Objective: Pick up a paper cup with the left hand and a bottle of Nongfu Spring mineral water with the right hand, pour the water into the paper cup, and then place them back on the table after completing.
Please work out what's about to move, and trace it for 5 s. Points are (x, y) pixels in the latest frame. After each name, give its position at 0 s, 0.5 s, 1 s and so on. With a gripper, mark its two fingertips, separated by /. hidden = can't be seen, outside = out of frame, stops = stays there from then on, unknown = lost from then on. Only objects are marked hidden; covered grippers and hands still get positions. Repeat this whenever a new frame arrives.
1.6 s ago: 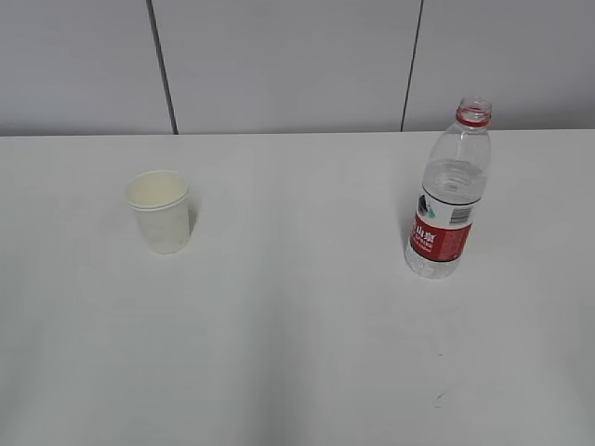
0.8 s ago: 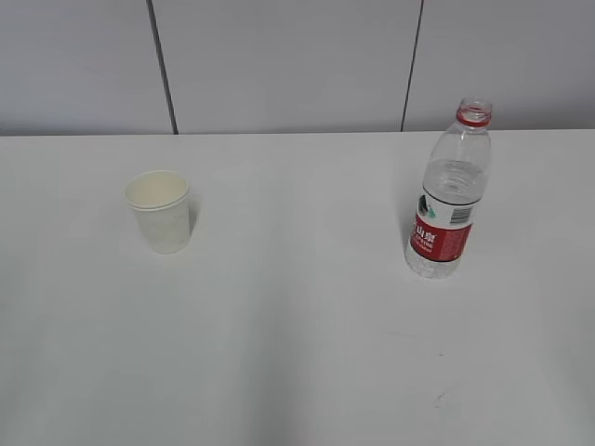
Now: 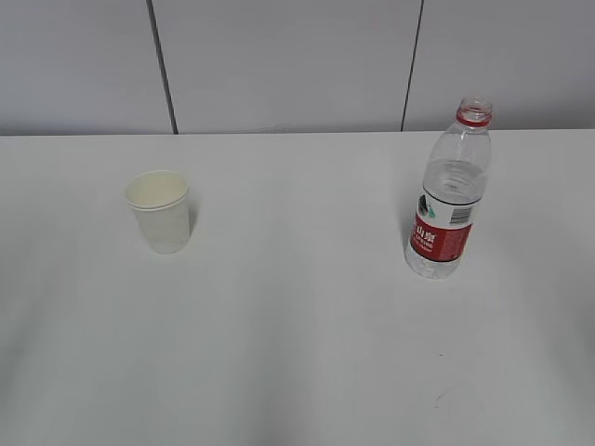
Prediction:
white paper cup: (160, 211) (160, 211) (160, 211) (160, 211) (160, 211) (160, 211) (161, 211) (163, 210) (163, 209) (164, 208) (176, 211)
robot's left gripper: outside outside outside/(25, 159) (43, 189)/(82, 199) (85, 210)/(119, 229) (85, 232)/(126, 245) (111, 251)/(152, 262) (149, 223)/(186, 235) (156, 212)/(194, 219) (161, 213)/(187, 217) (175, 216)/(198, 222)
robot's right gripper: outside outside (592, 85)/outside (556, 125)/outside (551, 155)/outside (554, 136)/outside (557, 120)/outside (557, 120)/outside (557, 119)/outside (557, 119)/outside (551, 127)/outside

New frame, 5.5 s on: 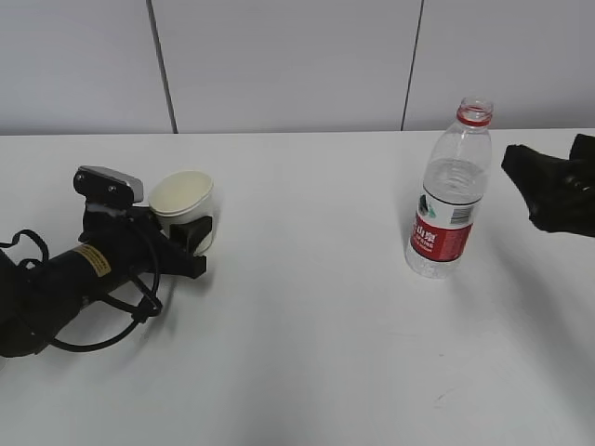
white paper cup: (184, 213) (187, 214) (191, 216) (191, 216) (191, 216) (191, 216) (191, 216) (193, 218) stops
clear water bottle with red label: (449, 192) (449, 192) (449, 192) (449, 190) (446, 184) (443, 181) (441, 178) (438, 174) stops
robot's left gripper: (185, 216)/(207, 224) (187, 217)/(209, 225) (191, 218)/(212, 227) (191, 218)/(212, 227) (191, 218)/(212, 227) (191, 218)/(212, 227) (191, 218)/(212, 227) (195, 220)/(216, 229) stops
robot's right gripper: (516, 154)/(572, 145) (477, 179)/(527, 170) (460, 184)/(508, 176) (442, 186)/(487, 179) (426, 183)/(470, 177) (424, 190)/(470, 185) (415, 183)/(459, 177) (411, 181)/(454, 175) (409, 181)/(450, 175) (405, 175)/(449, 168) (400, 171)/(441, 164)

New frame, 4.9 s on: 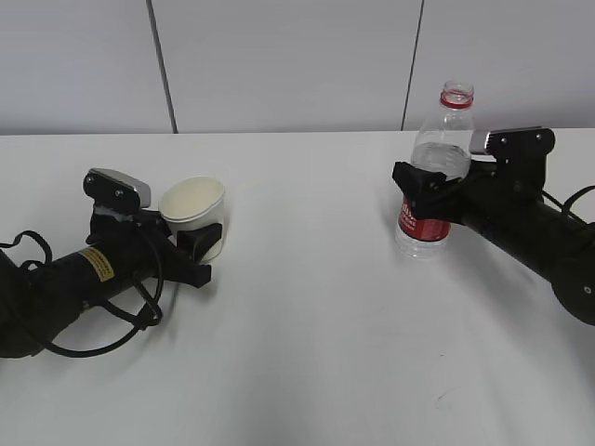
white paper cup: (194, 218) (207, 226) (231, 239) (258, 243) (279, 234) (285, 229) (291, 228) (293, 234) (292, 232) (291, 228) (291, 228)
clear water bottle with red label: (436, 173) (436, 172) (434, 174) (433, 174) (417, 164) (399, 155) (384, 146) (375, 144) (373, 141) (379, 133) (380, 132)
robot's left gripper: (196, 221)/(217, 230) (207, 227)/(226, 239) (230, 241)/(248, 254) (263, 245)/(280, 260) (285, 235)/(301, 250) (290, 231)/(306, 246) (296, 229)/(312, 245) (295, 237)/(310, 253) (294, 228)/(310, 244) stops
robot's right gripper: (399, 172)/(442, 165) (404, 171)/(436, 165) (398, 178)/(429, 168) (405, 188)/(436, 169) (387, 176)/(411, 148) (373, 170)/(390, 136) (366, 161)/(376, 122) (363, 157)/(365, 116) (364, 162)/(361, 121) (372, 153)/(366, 112) (374, 149)/(367, 108)

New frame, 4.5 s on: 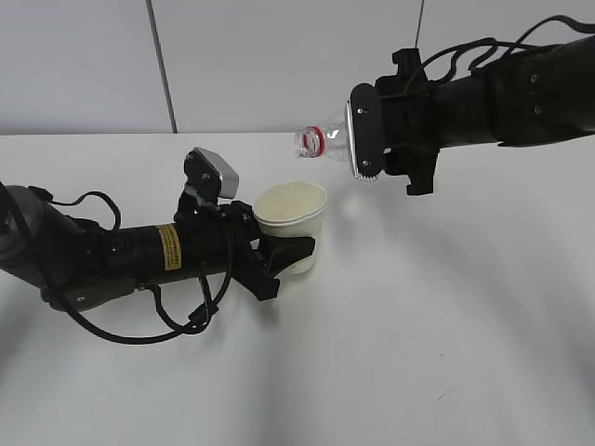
robot's right gripper: (372, 152)/(366, 111) (374, 149)/(367, 108) (377, 148)/(368, 108) (378, 148)/(368, 108) (383, 146)/(373, 107) (385, 145)/(374, 106) (385, 145)/(375, 106) (386, 144)/(375, 105) (386, 144)/(375, 105) (383, 145)/(377, 105) (373, 147)/(376, 107)

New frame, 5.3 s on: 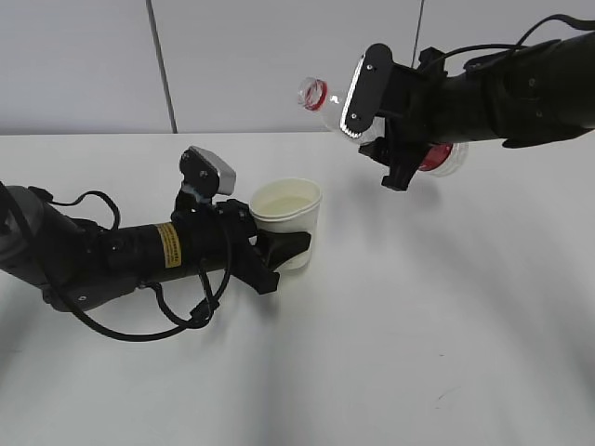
white paper cup: (286, 224) (283, 221) (272, 218) (261, 214) (247, 210) (227, 203) (207, 195) (182, 182) (173, 175) (169, 177) (169, 183)
clear water bottle with red label: (387, 127) (388, 126) (401, 119) (413, 112) (416, 107) (389, 110) (380, 122) (380, 115) stops
robot's left gripper: (288, 224)/(305, 239) (287, 222)/(303, 235) (285, 225)/(302, 238) (265, 217)/(282, 230) (250, 211)/(268, 223) (231, 205)/(248, 215) (209, 196)/(226, 206) (183, 183)/(203, 192) (174, 178)/(195, 186) (170, 180)/(191, 187) (169, 183)/(190, 191)
robot's right gripper: (367, 147)/(377, 109) (362, 144)/(382, 112) (354, 143)/(380, 118) (371, 136)/(399, 119) (382, 116)/(408, 104) (359, 122)/(381, 108) (352, 133)/(372, 116) (352, 125)/(372, 109) stops

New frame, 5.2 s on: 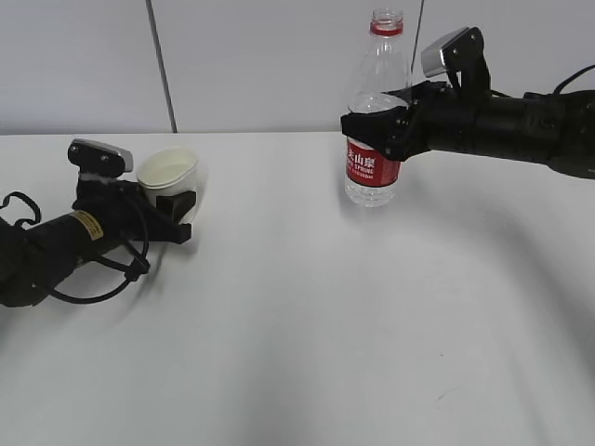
clear water bottle with red label: (377, 111) (377, 111) (377, 111) (378, 113) (379, 122) (377, 143) (377, 147) stops
robot's left gripper: (170, 190)/(191, 197) (171, 190)/(192, 197) (169, 189)/(194, 197) (166, 185)/(196, 194) (161, 184)/(192, 192) (162, 183)/(193, 191) (162, 180)/(193, 187) (158, 178)/(193, 186) (142, 180)/(179, 186) (114, 191)/(154, 195) (106, 201)/(147, 205)
robot's right gripper: (349, 122)/(369, 105) (349, 122)/(369, 105) (349, 122)/(369, 105) (349, 123)/(369, 105) (350, 132)/(370, 114) (351, 149)/(371, 133) (350, 155)/(371, 141) stops

